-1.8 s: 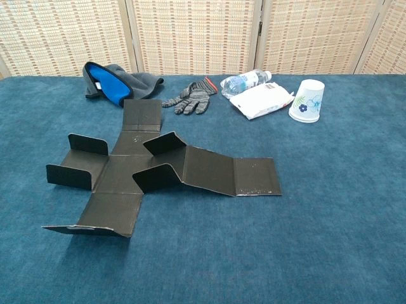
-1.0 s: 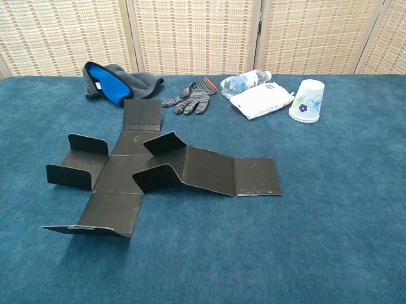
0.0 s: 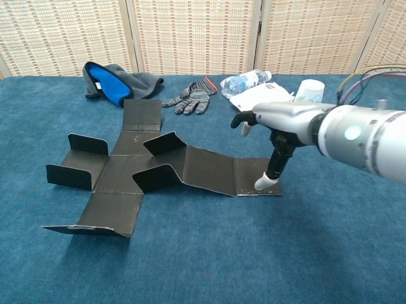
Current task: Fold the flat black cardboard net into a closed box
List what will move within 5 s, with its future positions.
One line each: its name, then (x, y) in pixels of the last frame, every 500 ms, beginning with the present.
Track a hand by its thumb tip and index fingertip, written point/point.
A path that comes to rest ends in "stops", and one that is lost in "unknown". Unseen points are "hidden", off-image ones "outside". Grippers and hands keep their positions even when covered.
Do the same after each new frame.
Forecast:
black cardboard box: (146, 172) (146, 172) (146, 172) (145, 172) (142, 171) (143, 174) (148, 174) (153, 174) stops
left robot hand: outside outside outside outside outside outside outside (36, 166)/(70, 107) (49, 175)/(83, 118) (60, 181)/(96, 123) (74, 177)/(107, 112)
right robot hand: (256, 187)/(232, 126) (235, 193)/(217, 140) (222, 197)/(207, 145) (214, 198)/(200, 147) (205, 195)/(195, 146) (209, 195)/(196, 148) (215, 193)/(200, 147) (218, 191)/(203, 145) (220, 191)/(204, 145) (220, 190)/(205, 144) (218, 189)/(201, 143)

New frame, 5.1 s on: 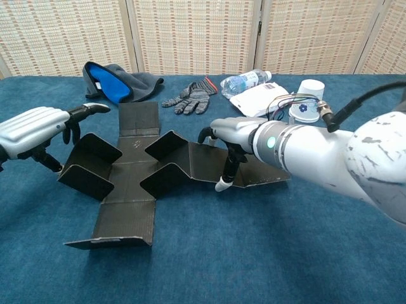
black cardboard box: (154, 174) (154, 175) (151, 176) (147, 178) (143, 177) (143, 175) (143, 174) (147, 174) (152, 176) (153, 177) (142, 168)
left robot hand: (77, 175)/(109, 110) (86, 166)/(110, 99) (90, 168)/(106, 102) (88, 178)/(109, 113) (89, 186)/(112, 123) (94, 191)/(119, 135) (101, 191)/(125, 142) (110, 191)/(129, 143) (116, 192)/(132, 147) (118, 192)/(131, 150) (110, 181)/(121, 143)
right robot hand: (217, 189)/(200, 143) (216, 177)/(189, 132) (213, 165)/(172, 126) (208, 153)/(155, 122) (201, 145)/(142, 121) (198, 141)/(136, 121) (198, 141)/(136, 121) (199, 139)/(138, 120) (190, 135)/(145, 124) (189, 135)/(142, 122) (194, 131)/(129, 97)

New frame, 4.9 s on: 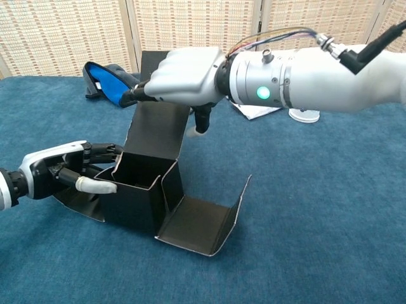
black cardboard box: (147, 174) (126, 142) (108, 110) (105, 93) (107, 80) (109, 77) (116, 96) (125, 116) (133, 143) (133, 155) (136, 158)
left robot hand: (115, 189)/(126, 149) (88, 149)/(101, 118) (65, 109)/(79, 87) (65, 85)/(79, 72) (66, 68)/(79, 64) (70, 65)/(81, 63) (79, 90)/(91, 79) (92, 119)/(105, 97) (112, 155)/(121, 122) (110, 172)/(119, 132) (109, 175)/(122, 132)
right robot hand: (188, 134)/(121, 105) (218, 122)/(163, 65) (249, 114)/(206, 30) (233, 125)/(195, 39) (206, 125)/(173, 31) (184, 119)/(150, 24) (174, 116)/(136, 20) (170, 124)/(126, 33) (177, 152)/(122, 80) (175, 169)/(116, 106) (168, 173)/(113, 120)

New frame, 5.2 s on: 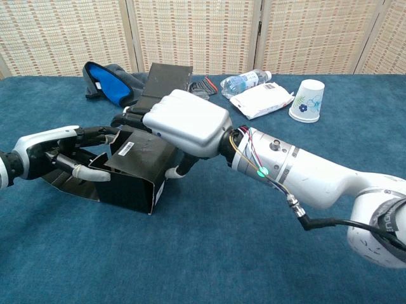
black cardboard box: (137, 160) (137, 158) (138, 160) (139, 159) (148, 153) (159, 148) (150, 152) (145, 158) (144, 158) (144, 158) (138, 156)
left robot hand: (109, 177)/(123, 132) (112, 177)/(124, 135) (113, 177)/(124, 136) (112, 176)/(125, 135) (112, 174)/(126, 136) (113, 172)/(127, 136) (114, 173)/(129, 136) (108, 178)/(125, 136) (87, 171)/(105, 122) (68, 151)/(84, 101) (47, 134)/(63, 84)
right robot hand: (166, 174)/(112, 125) (164, 177)/(121, 143) (162, 177)/(138, 158) (163, 178)/(140, 161) (162, 180)/(144, 166) (162, 180)/(147, 168) (167, 172)/(147, 158) (181, 164)/(133, 139) (219, 157)/(187, 108) (227, 187)/(210, 125) (167, 168)/(172, 122)

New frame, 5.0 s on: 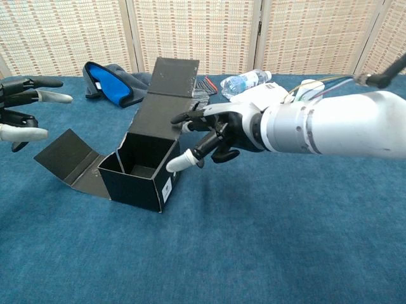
black cardboard box: (138, 156) (135, 149) (135, 151) (135, 151) (135, 151) (133, 150) (138, 133) (166, 102) (174, 85) (166, 86) (154, 92)
left robot hand: (47, 134)/(63, 84) (37, 130)/(53, 80) (44, 130)/(61, 80) (34, 126)/(51, 76) (31, 125)/(49, 75) (27, 120)/(46, 71) (17, 105)/(28, 53) outside (44, 109)/(32, 35) (68, 101)/(52, 24) (81, 98)/(65, 19)
right robot hand: (167, 168)/(172, 122) (169, 155)/(168, 109) (193, 182)/(190, 125) (176, 187)/(178, 130) (164, 190)/(168, 136) (158, 189)/(166, 136) (158, 171)/(173, 123) (181, 132)/(199, 104) (191, 111)/(211, 102) (187, 113)/(205, 102) (174, 123)/(191, 105)

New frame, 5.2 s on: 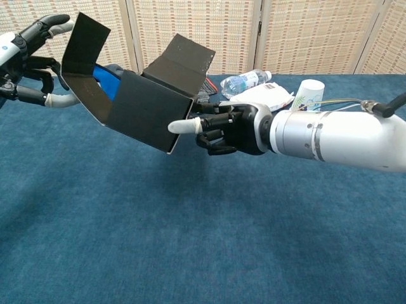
black cardboard box: (148, 95) (142, 102) (141, 106) (141, 110) (141, 114) (139, 116) (137, 124) (135, 135) (135, 149) (143, 157) (151, 158)
left robot hand: (84, 97)/(69, 18) (89, 98)/(81, 17) (91, 99)/(94, 32) (97, 106)/(110, 63) (104, 111)/(118, 80) (103, 117)/(119, 91) (101, 131)/(119, 107) (100, 154)/(118, 127) (102, 180)/(117, 151) (104, 200)/(120, 173) (106, 209)/(126, 180)
right robot hand: (169, 127)/(185, 107) (163, 132)/(179, 109) (161, 136)/(177, 111) (160, 141)/(176, 113) (159, 145)/(173, 114) (157, 148)/(171, 114) (156, 154)/(168, 117) (156, 160)/(167, 124) (158, 169)/(166, 133) (168, 180)/(172, 139) (180, 187)/(179, 142)

